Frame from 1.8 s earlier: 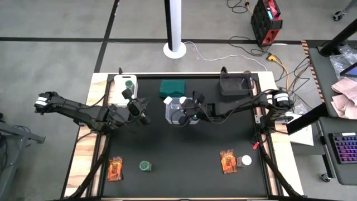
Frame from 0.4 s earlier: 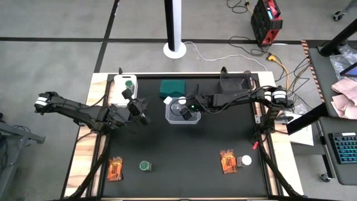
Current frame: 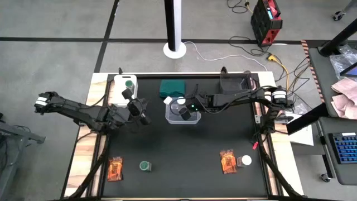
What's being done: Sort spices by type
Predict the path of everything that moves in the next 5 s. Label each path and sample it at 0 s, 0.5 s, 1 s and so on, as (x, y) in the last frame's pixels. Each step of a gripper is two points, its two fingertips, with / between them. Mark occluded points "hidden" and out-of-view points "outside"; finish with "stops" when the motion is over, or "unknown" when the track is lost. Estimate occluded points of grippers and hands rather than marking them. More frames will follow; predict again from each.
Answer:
left gripper: (148, 100)/(150, 102) (148, 100)/(150, 102) (148, 100)/(150, 102) (148, 99)/(149, 101) (148, 99)/(149, 101) (148, 99)/(149, 101) (149, 101)/(150, 103) (150, 101)/(151, 103) (151, 101)/(152, 103) (149, 105)/(150, 106) (148, 109)/(149, 111)
right gripper: (180, 101)/(179, 108) (180, 101)/(179, 108) (177, 100)/(177, 108) (175, 100)/(174, 107) (174, 99)/(173, 109) (177, 99)/(175, 111) (190, 109)/(188, 120) (203, 129)/(202, 140) (214, 144)/(215, 156) (218, 150)/(222, 159) (219, 153)/(227, 159)

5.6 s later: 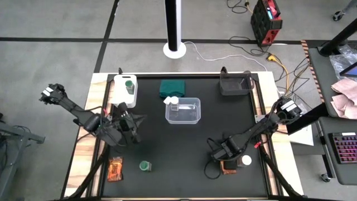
orange spice packet: (228, 161) (227, 161) (226, 161) (225, 160) (224, 160) (224, 159) (224, 159) (223, 157) (221, 155) (210, 142) (200, 132)
left gripper: (146, 115)/(147, 117) (147, 115)/(147, 117) (147, 116)/(147, 117) (147, 116)/(147, 117) (147, 116)/(147, 117) (147, 116)/(147, 117) (147, 116)/(147, 117) (147, 116)/(147, 117) (147, 116)/(147, 117) (153, 119)/(154, 121) (163, 120)/(164, 126)
right gripper: (221, 157)/(234, 159) (221, 158)/(232, 159) (222, 158)/(230, 159) (222, 157)/(228, 158) (221, 156)/(227, 157) (221, 155)/(226, 156) (221, 155)/(225, 156) (220, 153)/(224, 154) (218, 151)/(222, 152) (207, 137)/(210, 140) (200, 127)/(201, 130)

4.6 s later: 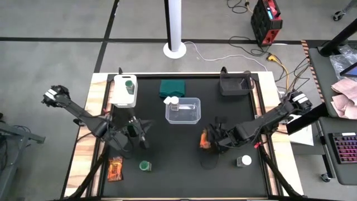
orange spice packet: (208, 139) (199, 130) (190, 121) (186, 124) (182, 127) (179, 131) (179, 137) (179, 139) (184, 120) (196, 95) (217, 84)
left gripper: (155, 120)/(155, 122) (165, 120)/(166, 127) (176, 120)/(177, 132) (176, 122)/(177, 132) (176, 124)/(178, 131) (175, 129)/(176, 133) (175, 137)/(175, 139) (175, 137)/(175, 143) (167, 127)/(170, 136) (158, 117)/(166, 126) (159, 116)/(165, 126)
right gripper: (205, 135)/(208, 137) (199, 125)/(200, 128) (193, 116)/(192, 118) (190, 120)/(190, 122) (188, 123)/(187, 126) (186, 128)/(185, 130) (185, 135)/(185, 137) (185, 136)/(185, 139) (188, 118)/(189, 121) (198, 94)/(199, 96) (217, 83)/(219, 84)

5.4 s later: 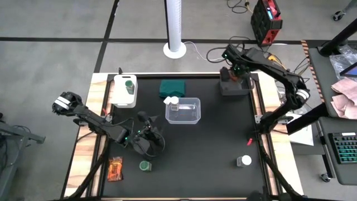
orange spice packet: (233, 75) (232, 80) (230, 82) (229, 82) (229, 82) (228, 82) (228, 82) (228, 80) (228, 80) hidden (228, 80)
right gripper: (233, 75)/(235, 75) (231, 79)/(233, 79) (229, 81)/(232, 81) (228, 80)/(231, 80) (227, 80)/(231, 80) (225, 80)/(233, 80) (224, 79)/(234, 79) (223, 75)/(234, 73) (213, 83)/(220, 86) (203, 104)/(204, 114) (201, 121)/(200, 131)

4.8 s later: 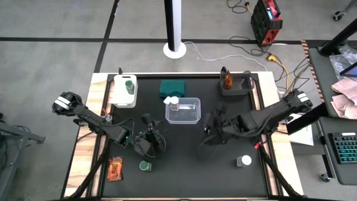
left gripper: (160, 121)/(168, 130) (161, 121)/(168, 130) (161, 121)/(168, 130) (158, 136)/(165, 142) (140, 148)/(150, 153) (134, 155)/(147, 159) (136, 158)/(149, 161) (138, 159)/(150, 163) (140, 160)/(151, 167) (142, 160)/(150, 169) (143, 161)/(149, 169)
right gripper: (201, 121)/(200, 131) (201, 123)/(199, 133) (200, 125)/(198, 135) (201, 133)/(199, 142) stops

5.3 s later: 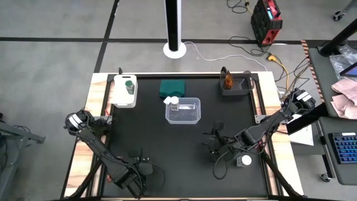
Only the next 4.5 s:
green-capped spice bottle: (146, 166) (156, 167) (165, 168) (170, 168) (175, 168) (177, 165) (180, 154) (184, 146) stops
left gripper: (144, 161)/(149, 170) (155, 162)/(159, 171) (165, 163)/(169, 172) (168, 164)/(172, 172) (172, 164)/(176, 173) (172, 161)/(177, 171) (169, 150)/(173, 167) (165, 142)/(172, 159) (171, 140)/(178, 155) (181, 140)/(182, 155)
right gripper: (202, 133)/(201, 143) (197, 141)/(199, 152) (190, 148)/(195, 159) (183, 153)/(190, 164) (176, 159)/(185, 168) (176, 160)/(182, 168) (179, 150)/(183, 158) (183, 141)/(184, 151) stops

